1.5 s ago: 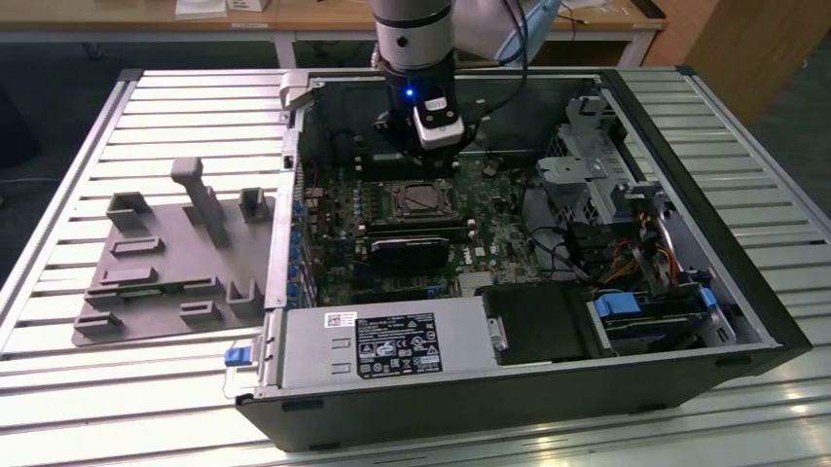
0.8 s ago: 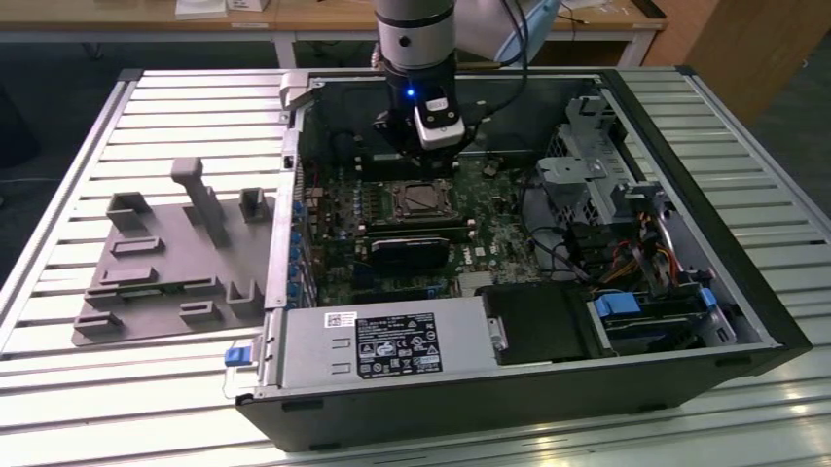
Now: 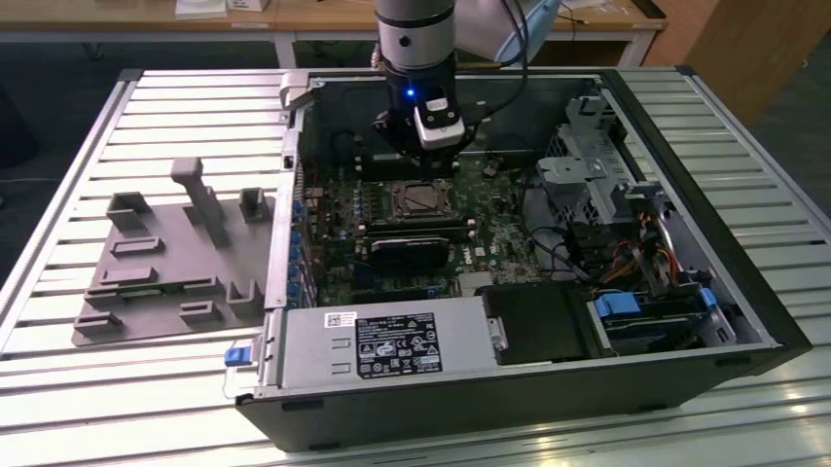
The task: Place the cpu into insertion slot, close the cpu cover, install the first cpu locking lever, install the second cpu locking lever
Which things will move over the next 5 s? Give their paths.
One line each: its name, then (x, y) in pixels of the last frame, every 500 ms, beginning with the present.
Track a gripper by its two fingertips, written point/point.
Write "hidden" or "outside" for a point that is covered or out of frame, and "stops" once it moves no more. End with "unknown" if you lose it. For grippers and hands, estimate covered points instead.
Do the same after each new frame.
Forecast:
gripper: (429, 183)/(429, 183) (429, 184)/(429, 184) (429, 187)/(429, 187) (430, 192)/(430, 192) (431, 198)/(431, 198) (431, 204)/(431, 204) (430, 207)/(430, 207) (427, 210)/(427, 210) (424, 211)/(424, 211) stops

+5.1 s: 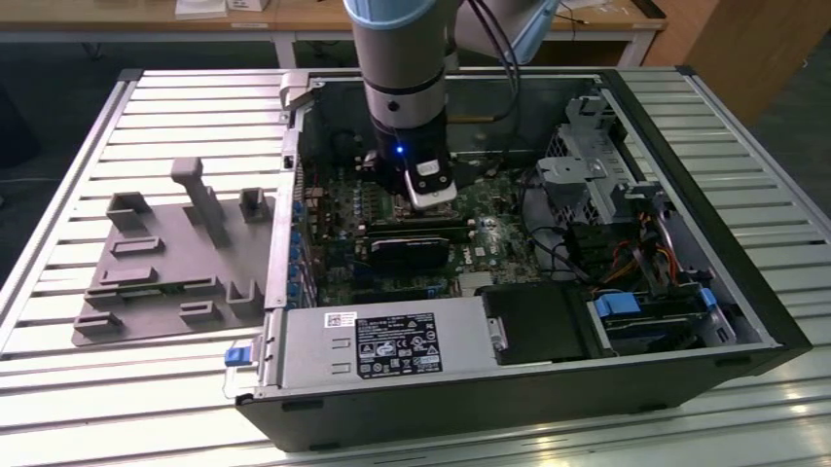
gripper: (419, 216)/(419, 216) (416, 218)/(416, 218) (413, 217)/(413, 217) (412, 219)/(412, 219) (411, 221)/(411, 221) (410, 221)/(409, 221) (408, 222)/(408, 222) (405, 222)/(405, 222) stops

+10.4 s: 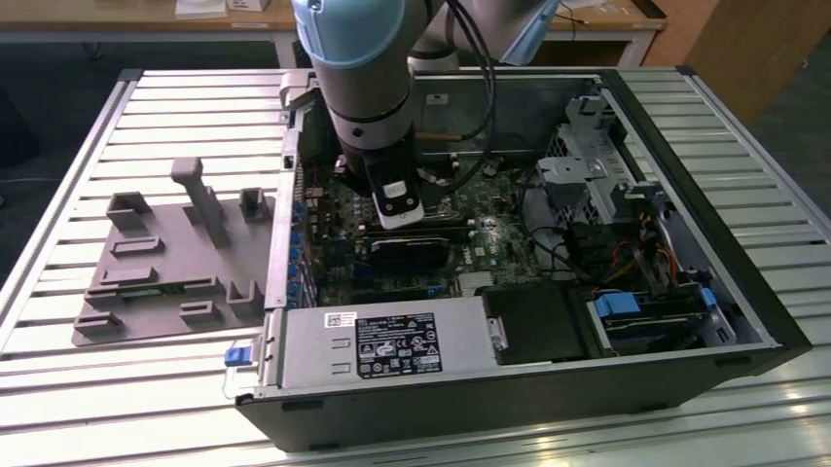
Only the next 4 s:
gripper: (395, 214)/(394, 214) (396, 214)/(396, 214) (397, 213)/(397, 213) (397, 213)/(397, 213) (401, 213)/(401, 213) (410, 212)/(410, 212) (417, 211)/(416, 211) (422, 208)/(422, 208) (422, 207)/(422, 207)

